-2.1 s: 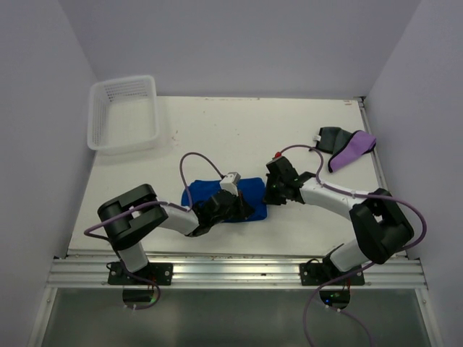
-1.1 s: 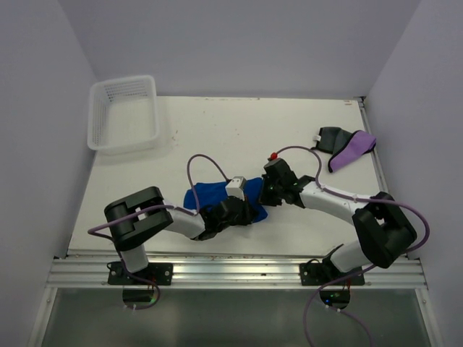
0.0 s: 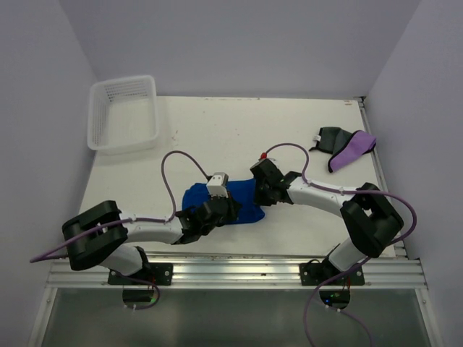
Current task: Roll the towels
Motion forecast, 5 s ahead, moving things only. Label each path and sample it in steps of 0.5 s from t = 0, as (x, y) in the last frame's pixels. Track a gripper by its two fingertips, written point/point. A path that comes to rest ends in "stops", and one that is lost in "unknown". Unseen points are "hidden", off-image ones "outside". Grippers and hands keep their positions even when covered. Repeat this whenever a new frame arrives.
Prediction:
blue towel: (224, 202) (223, 202) (222, 202) (221, 202) (219, 202) (214, 202) stops
robot's left gripper: (240, 204)/(240, 204) (235, 211)/(235, 211) (235, 211)/(235, 211) (235, 211)/(235, 211) (232, 209)/(232, 209) (240, 211)/(248, 215) (236, 211)/(250, 216) (243, 210)/(250, 212) (240, 214)/(240, 214) stops
robot's right gripper: (255, 202)/(255, 202) (253, 203)/(253, 203) (246, 203)/(250, 204) (247, 203)/(251, 204) (248, 203)/(248, 203) (242, 203)/(242, 203) (242, 204)/(242, 204) (241, 204)/(242, 204) (237, 203)/(247, 203) (249, 185)/(256, 187) (245, 195)/(250, 197)

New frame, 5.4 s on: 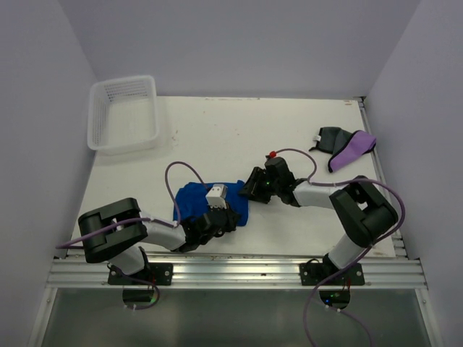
blue towel: (211, 204) (210, 205) (211, 204) (220, 199) (235, 201) (250, 202) (251, 204) (250, 204) stops
robot's left gripper: (238, 215)/(239, 215) (238, 215)/(238, 215) (237, 216)/(238, 216) (230, 217)/(242, 219) (227, 217)/(237, 219) (250, 216)/(264, 229) (272, 223)/(285, 242) (267, 217)/(280, 234) (274, 219)/(280, 225) (264, 215)/(278, 229) (267, 221)/(273, 226)
robot's right gripper: (239, 192)/(247, 197) (236, 192)/(242, 195) (240, 194)/(241, 195) (255, 194)/(257, 195) (278, 193)/(280, 194) (283, 194)/(286, 194) (280, 197)/(282, 197) (279, 200)/(281, 200) stops

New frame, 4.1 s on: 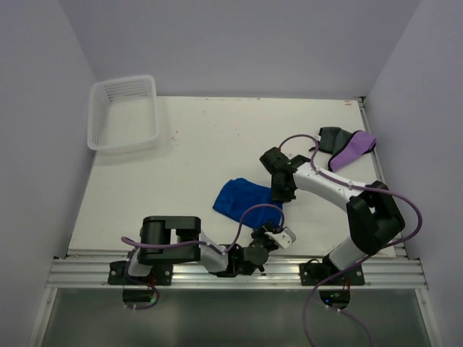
blue towel: (248, 204) (247, 204) (247, 203) (247, 206) (246, 207) (245, 207) (243, 209) (242, 210) stops
robot's left gripper: (273, 219)/(278, 224) (264, 215)/(278, 229) (269, 222)/(271, 224) (268, 225)/(270, 226) (263, 226)/(264, 227) (260, 226)/(262, 227) (257, 230)/(258, 230) (253, 230)/(254, 230) (251, 230)/(252, 230) stops
robot's right gripper: (278, 202)/(281, 202) (279, 203)/(281, 203) (279, 202)/(281, 202) (278, 204)/(280, 204) (275, 204)/(278, 204) (272, 202)/(276, 203) (266, 189)/(276, 191) (276, 196)/(289, 201) (270, 211)/(278, 216) (265, 209)/(273, 215) (261, 215)/(269, 221)

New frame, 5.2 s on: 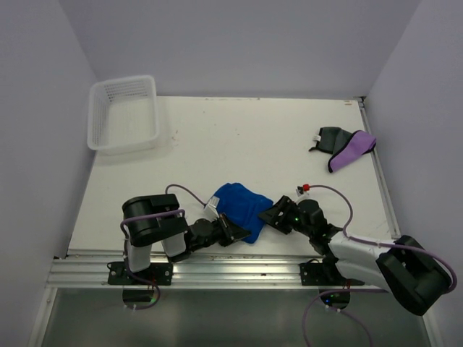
robot's left gripper: (250, 233)/(251, 233) (249, 233)/(250, 233) (250, 233)/(250, 233) (250, 233)/(251, 232) (250, 233)/(251, 233) (247, 231)/(250, 230) (236, 226)/(247, 228) (236, 227)/(247, 235) (242, 222)/(256, 239) (244, 227)/(255, 244) (247, 225)/(257, 240)

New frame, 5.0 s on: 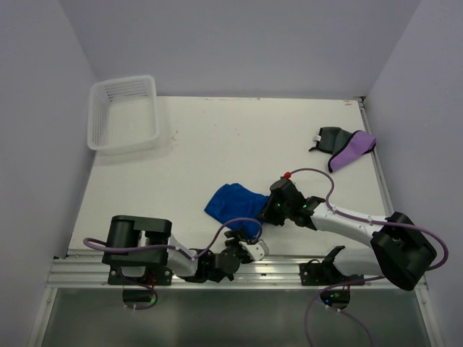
robot's left gripper: (247, 225)/(257, 240) (252, 228)/(255, 234) (253, 231)/(255, 234) (251, 234)/(253, 235) (247, 235)/(249, 236) (243, 236)/(245, 237) (240, 237)/(242, 237) (238, 237)/(240, 237) (236, 236)/(237, 235) stops
robot's right gripper: (257, 217)/(259, 218) (257, 217)/(259, 218) (257, 218)/(259, 219) (257, 217)/(263, 221) (257, 214)/(265, 219) (259, 208)/(268, 213) (260, 208)/(269, 212) (264, 203)/(273, 208) (266, 196)/(278, 204) (263, 202)/(276, 210) (254, 206)/(267, 212)

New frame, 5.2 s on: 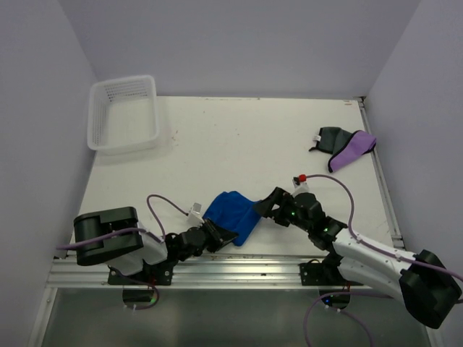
blue towel: (231, 217) (231, 217) (231, 217) (231, 216) (231, 214) (231, 211) (232, 211) (234, 213) (236, 213) (239, 213) (241, 214)
robot's left gripper: (235, 235)/(236, 234) (234, 236)/(235, 234) (235, 236)/(236, 234) (235, 235)/(236, 234) (224, 236)/(230, 232) (228, 227)/(244, 234) (224, 220)/(239, 234) (234, 224)/(245, 241) (243, 226)/(252, 240) (249, 227)/(255, 235) (253, 231)/(257, 234)
robot's right gripper: (252, 207)/(266, 213) (247, 218)/(261, 224) (244, 218)/(254, 222) (245, 216)/(249, 219) (245, 215)/(249, 217) (244, 212)/(248, 215) (247, 213)/(251, 216) (249, 214)/(253, 217) (251, 214)/(255, 217) (254, 214)/(258, 217) (257, 214)/(261, 217)

